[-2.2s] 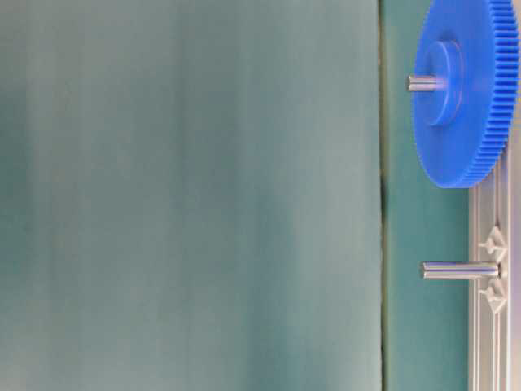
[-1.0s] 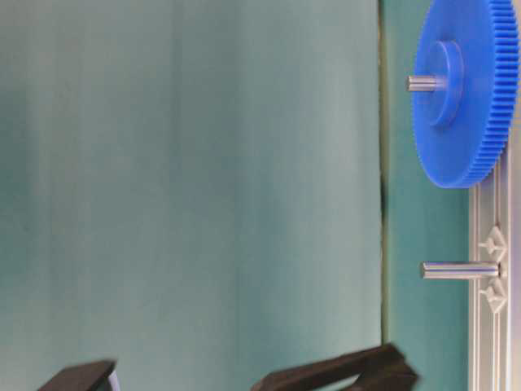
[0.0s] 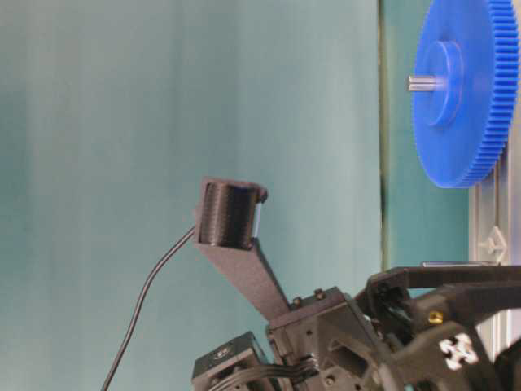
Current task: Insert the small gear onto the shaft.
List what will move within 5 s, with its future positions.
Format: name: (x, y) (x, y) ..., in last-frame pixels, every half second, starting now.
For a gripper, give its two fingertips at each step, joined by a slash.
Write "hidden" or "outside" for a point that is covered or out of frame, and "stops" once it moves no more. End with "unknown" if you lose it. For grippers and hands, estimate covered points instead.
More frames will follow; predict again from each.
small blue gear: hidden hidden hidden hidden hidden hidden (417, 320) (391, 305) (390, 283) (418, 271) (423, 271)
black robot gripper: outside outside outside outside outside outside (404, 341)/(380, 317) (383, 317)/(360, 296) (386, 286)/(362, 269) (419, 265)/(392, 252) (424, 264)/(397, 251)

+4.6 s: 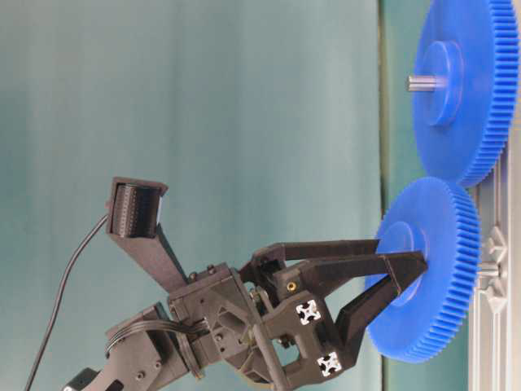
small blue gear: (423, 270) (423, 271) (423, 272) (422, 273) (419, 272) (430, 272) (462, 272) (469, 272) (476, 271) stops
black robot gripper: (426, 261)/(398, 248) (423, 265)/(397, 252) (421, 269)/(395, 255) (410, 268)/(383, 253) (385, 256)/(356, 245) (428, 294)/(403, 276) (448, 290)/(411, 272) (450, 253)/(417, 243) (451, 216)/(424, 213) (335, 250)/(321, 246) (221, 298)/(218, 290)

